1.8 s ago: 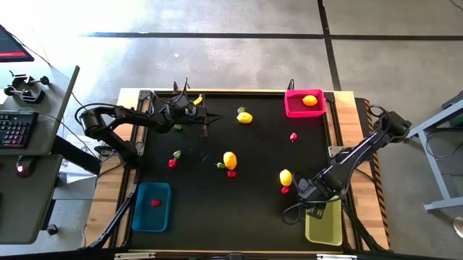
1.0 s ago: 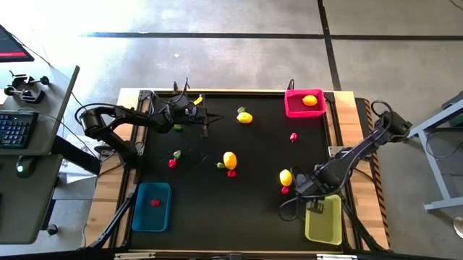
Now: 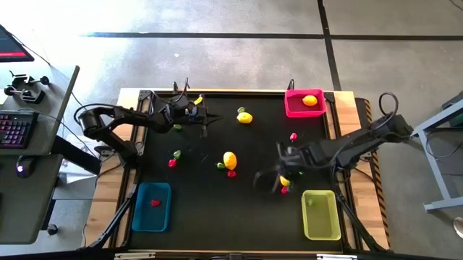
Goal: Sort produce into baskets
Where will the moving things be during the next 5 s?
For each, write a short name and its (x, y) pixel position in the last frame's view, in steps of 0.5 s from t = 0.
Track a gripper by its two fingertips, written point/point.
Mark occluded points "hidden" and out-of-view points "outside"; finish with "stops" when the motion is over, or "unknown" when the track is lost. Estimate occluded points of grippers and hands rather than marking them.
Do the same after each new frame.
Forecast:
left gripper: (224, 118)/(224, 116) (219, 122)/(219, 121) (206, 124)/(206, 123) (199, 129)/(199, 127) (192, 137)/(192, 135) (186, 148)/(186, 145) (181, 154)/(183, 146) (179, 158)/(182, 146) (175, 165)/(180, 153) (172, 167)/(177, 158) (171, 166)/(175, 160)
right gripper: (279, 163)/(284, 174) (254, 139)/(255, 144) (251, 126)/(251, 129) (252, 123)/(252, 125) (252, 121)/(252, 123) (253, 122)/(253, 124) (253, 123)/(253, 125) (252, 125)/(252, 126) stops

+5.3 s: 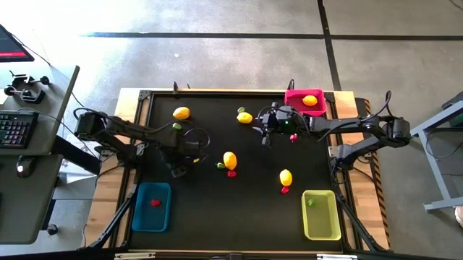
left gripper: (171, 166)/(175, 160) (174, 172)/(179, 166) (158, 185)/(164, 181) (149, 192)/(155, 188) (146, 194)/(152, 191) (146, 194)/(152, 191) (143, 197)/(156, 189) (173, 181)/(182, 170) (198, 165)/(203, 154) (206, 150)/(208, 145) (209, 141)/(209, 138)

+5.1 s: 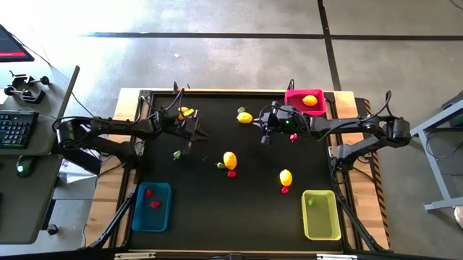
right gripper: (252, 121)/(252, 124) (249, 117)/(248, 125) (245, 113)/(244, 127) (244, 111)/(243, 126) (244, 112)/(244, 125) (251, 112)/(251, 123) (277, 103)/(275, 114) (297, 99)/(295, 110) (307, 102)/(304, 112) (313, 103)/(310, 114) (314, 103)/(310, 115)

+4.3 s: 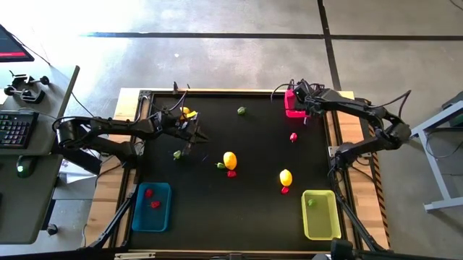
left gripper: (210, 142)/(211, 139) (210, 142)/(211, 139) (210, 142)/(211, 139) (209, 141)/(210, 138) (208, 142)/(209, 138) (207, 143)/(208, 140) (207, 151)/(207, 148) (207, 159)/(208, 154) (210, 165)/(213, 158) (215, 168)/(218, 160) (216, 168)/(220, 159)
right gripper: (313, 103)/(310, 113) (314, 103)/(310, 114) (315, 103)/(310, 115) (310, 98)/(306, 112) (296, 102)/(292, 114) (276, 111)/(274, 119) (261, 133)/(260, 135) (257, 141)/(257, 142) (257, 139)/(257, 141) (256, 141)/(256, 143) (252, 144)/(252, 148)

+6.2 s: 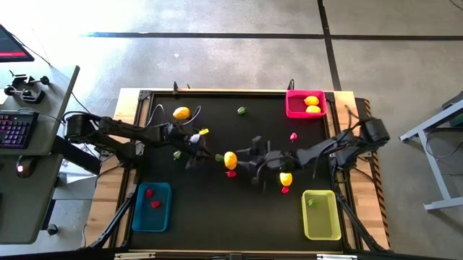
small green pepper: (219, 157) (220, 158) (220, 160) (221, 160) (240, 164) (282, 177) hidden hidden hidden hidden hidden
right gripper: (234, 151)/(237, 164) (221, 154)/(224, 166) (220, 156)/(223, 164) (221, 157)/(223, 162) (240, 161)/(242, 167) (281, 174)/(284, 180) (303, 186)/(307, 192) (320, 198)/(325, 203) (322, 201)/(329, 207) (321, 199)/(331, 207) (314, 192)/(325, 202)

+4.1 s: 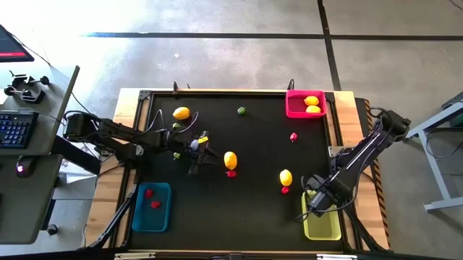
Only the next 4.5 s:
left gripper: (218, 165)/(221, 158) (218, 165)/(221, 158) (218, 165)/(221, 158) (214, 163)/(217, 156) (207, 156)/(209, 148) (194, 141)/(194, 132) (185, 128)/(184, 116) (184, 122)/(181, 108) (183, 121)/(180, 106) (185, 118)/(182, 104)
right gripper: (322, 200)/(330, 207) (320, 199)/(331, 207) (313, 191)/(323, 201) (293, 174)/(301, 185) (268, 153)/(272, 166) (257, 145)/(259, 156) (252, 133)/(254, 140) (251, 131)/(252, 133) stops

